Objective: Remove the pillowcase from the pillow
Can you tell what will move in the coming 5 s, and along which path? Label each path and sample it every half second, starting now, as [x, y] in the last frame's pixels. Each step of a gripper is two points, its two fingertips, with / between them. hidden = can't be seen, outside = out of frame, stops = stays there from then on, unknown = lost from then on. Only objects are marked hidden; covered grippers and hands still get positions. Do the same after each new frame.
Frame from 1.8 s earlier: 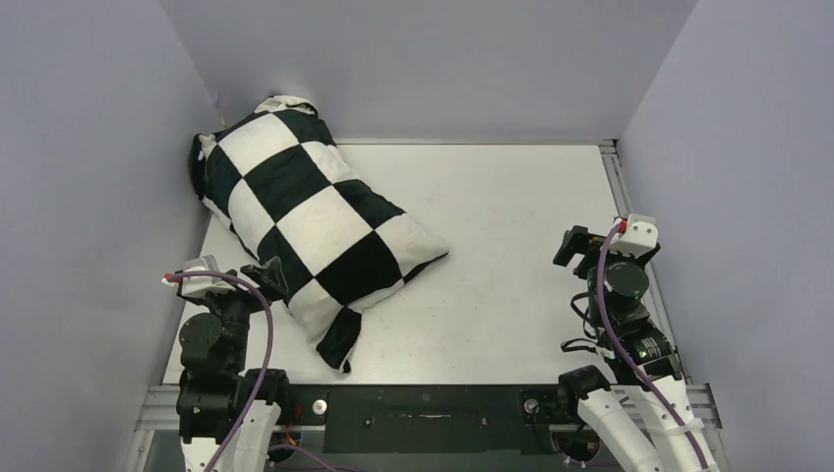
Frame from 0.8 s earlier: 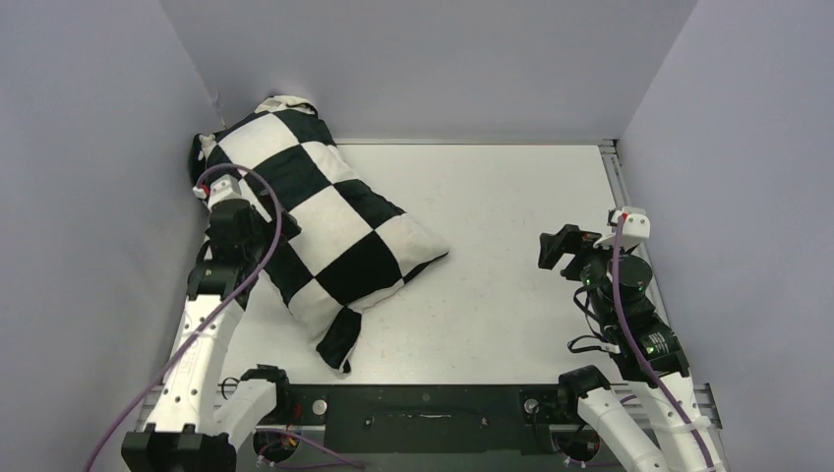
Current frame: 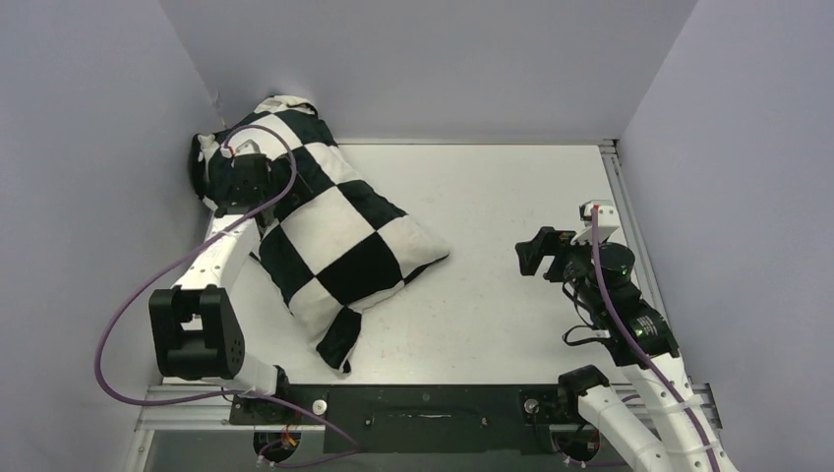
black and white checkered pillowcase: [311, 223] [375, 233] [405, 239] [408, 240] [408, 240] [419, 243] [431, 247] [433, 248] [432, 248] [450, 242] [484, 218]
robot's left gripper: [279, 208]/[309, 189] [363, 226]/[396, 218] [376, 236]/[411, 231] [330, 254]/[362, 243] [357, 236]/[388, 224] [381, 204]/[410, 193] [363, 189]/[395, 182] [355, 216]/[387, 212] [367, 234]/[398, 228] [387, 242]/[416, 235] [429, 227]/[456, 219]
robot's right gripper: [518, 246]/[553, 245] [514, 250]/[549, 249] [510, 253]/[544, 250] [492, 232]/[524, 229] [469, 246]/[499, 244] [454, 300]/[481, 293] [479, 241]/[508, 237] [490, 205]/[512, 216] [466, 222]/[481, 235] [472, 220]/[473, 221] [468, 162]/[469, 162]

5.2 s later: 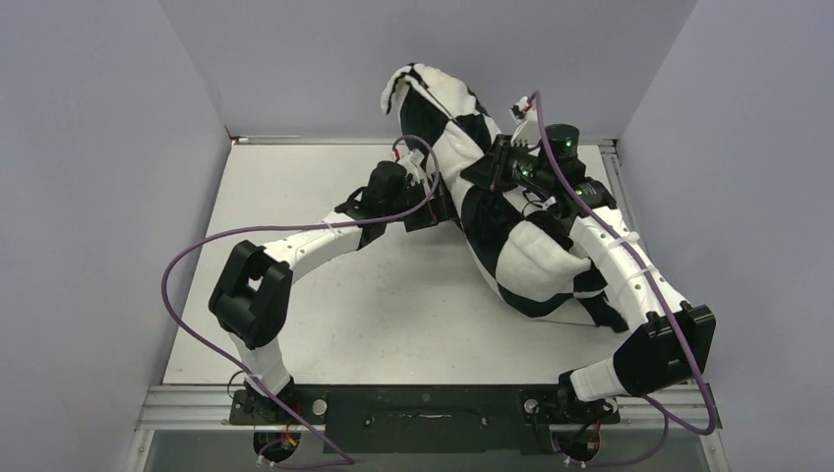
black and white checkered pillowcase: [498, 206] [476, 231] [457, 264] [443, 275] [443, 275] [440, 273] [444, 254] [455, 255] [449, 263] [450, 262] [465, 251]
robot's left gripper: [440, 220]/[466, 212] [392, 251]/[418, 242] [330, 224]/[365, 220] [337, 185]/[374, 184] [355, 174]/[387, 169] [363, 197]/[388, 188] [370, 229]/[394, 221] [359, 258]/[388, 250] [322, 248]/[352, 235] [347, 257]/[371, 243] [382, 272]/[406, 261]
robot's right gripper: [460, 174]/[461, 174] [441, 230]/[442, 229] [437, 254]/[459, 243] [481, 256]/[514, 251] [493, 288]/[527, 294] [478, 280]/[510, 286] [481, 200]/[513, 206] [478, 178]/[511, 182] [479, 227]/[513, 225] [493, 275]/[525, 278] [500, 237]/[533, 242]

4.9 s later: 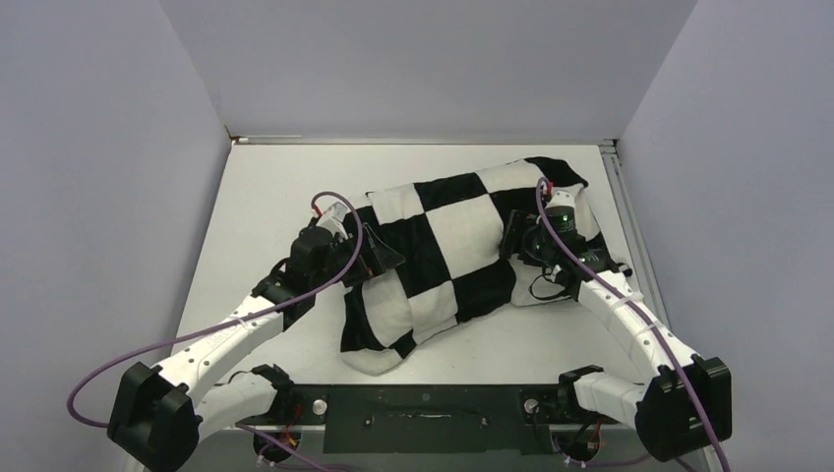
robot's left gripper: [379, 269]/[403, 259] [358, 275]/[385, 265] [314, 266]/[345, 254] [318, 265]/[351, 257] [333, 261]/[366, 257] [345, 235]/[379, 228] [356, 229]/[392, 223] [344, 252]/[378, 245] [321, 268]/[351, 257] [339, 227]/[374, 218] [356, 226]/[394, 226]
robot's right gripper: [500, 244]/[533, 250] [493, 212]/[528, 212] [431, 212]/[466, 197] [381, 237]/[412, 214] [398, 231]/[431, 212] [417, 226]/[452, 211] [415, 227]/[449, 212] [431, 221]/[465, 208] stops

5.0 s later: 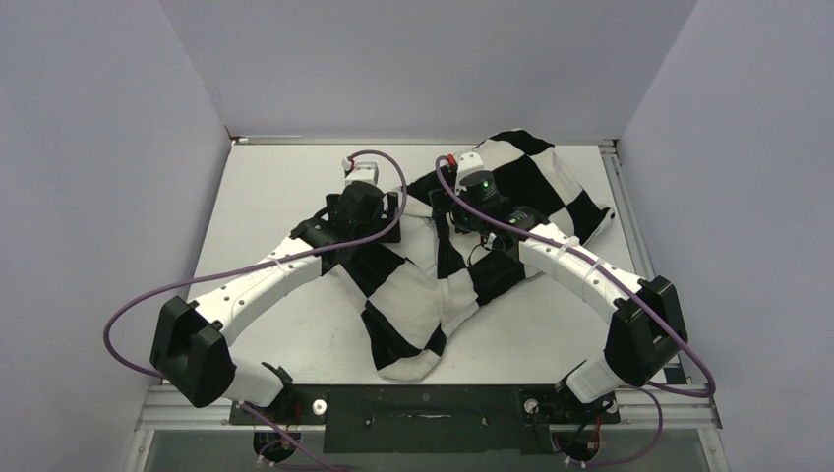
black and white checkered pillowcase: [463, 243] [463, 243] [462, 243] [466, 244] [474, 243] [475, 243] [476, 243] [476, 243] [478, 243] [489, 243] [497, 240]
white pillow: [460, 236] [460, 236] [458, 237] [462, 236] [471, 235] [474, 235] [474, 235] [474, 235] [478, 234] [490, 232] [498, 231]
robot's left gripper: [356, 226]/[393, 226] [310, 243]/[344, 234] [319, 267]/[340, 253] [352, 262]/[364, 253] [372, 262]/[383, 255] [373, 266]/[384, 259] [372, 268]/[383, 261] [363, 274]/[380, 266] [362, 269]/[369, 266] [372, 266]/[372, 266] [361, 281]/[362, 281]
robot's right gripper: [437, 220]/[470, 209] [441, 219]/[474, 209] [445, 218]/[477, 209] [438, 216]/[471, 200] [382, 243]/[409, 215] [393, 263]/[421, 240] [397, 266]/[424, 242] [409, 248]/[411, 247] [415, 244]/[417, 243] [449, 237]/[451, 236] [463, 236]/[465, 235]

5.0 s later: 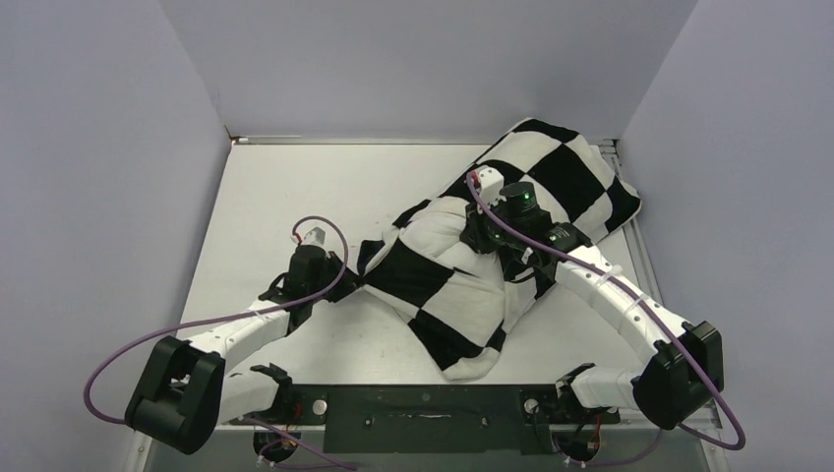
white pillow: [498, 231] [499, 231] [499, 231] [500, 229] [501, 225] [502, 222] [491, 218] [489, 217] stops
robot's left gripper: [361, 281]/[362, 281] [364, 243]/[383, 235] [388, 242]/[407, 235] [397, 260]/[400, 259] [407, 265]/[407, 265] [417, 248]/[417, 248] [382, 237]/[402, 236] [407, 227]/[429, 242] [436, 236]/[452, 257] [445, 279]/[446, 280] [446, 305]/[448, 308]
robot's right gripper: [463, 236]/[465, 235] [460, 239]/[462, 238] [456, 240]/[457, 239] [458, 237]/[460, 236] [468, 228]/[470, 227] [456, 205]/[458, 204] [430, 196]/[432, 196] [425, 198]/[427, 198] [423, 196]/[425, 196] [420, 193]/[422, 192] [416, 179]/[418, 179]

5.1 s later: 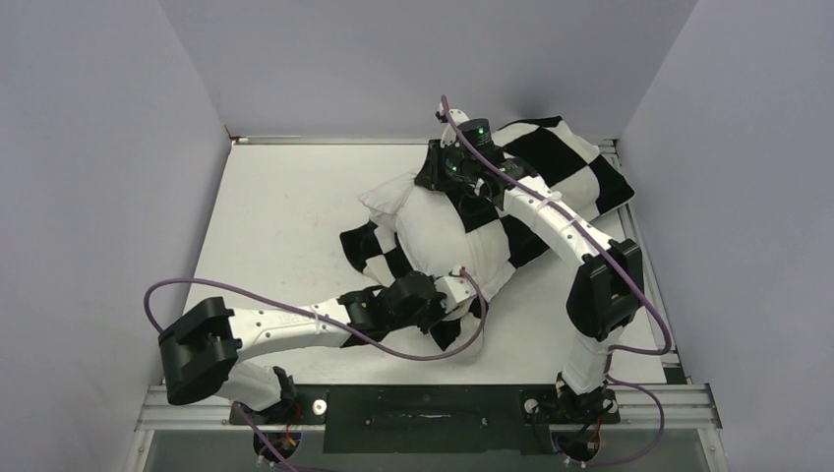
black and white checkered pillowcase: [490, 226] [490, 226] [490, 227] [490, 227] [491, 225] [494, 217] [498, 209] [499, 206] [498, 202] [498, 196] [500, 193]
white pillow: [485, 213] [483, 213] [485, 214] [485, 214] [485, 212] [487, 205] [489, 197] [490, 196] [488, 194] [472, 200] [458, 224]
robot's left gripper: [446, 308]/[448, 312] [447, 303]/[466, 331] [408, 263]/[440, 271] [419, 275]/[449, 276] [437, 269]/[438, 269] [435, 246]/[435, 246] [435, 232]/[436, 232] [437, 232]/[437, 232] [436, 227]/[437, 227] [410, 221]/[411, 221] [385, 278]/[386, 278]
robot's right gripper: [416, 179]/[417, 178] [410, 183]/[411, 183] [416, 183]/[417, 183] [414, 186]/[415, 186] [417, 183]/[432, 179] [457, 215]/[490, 201] [476, 278]/[508, 266] [455, 268]/[484, 259] [473, 255]/[475, 254] [508, 231]/[510, 231] [510, 237]/[513, 237]

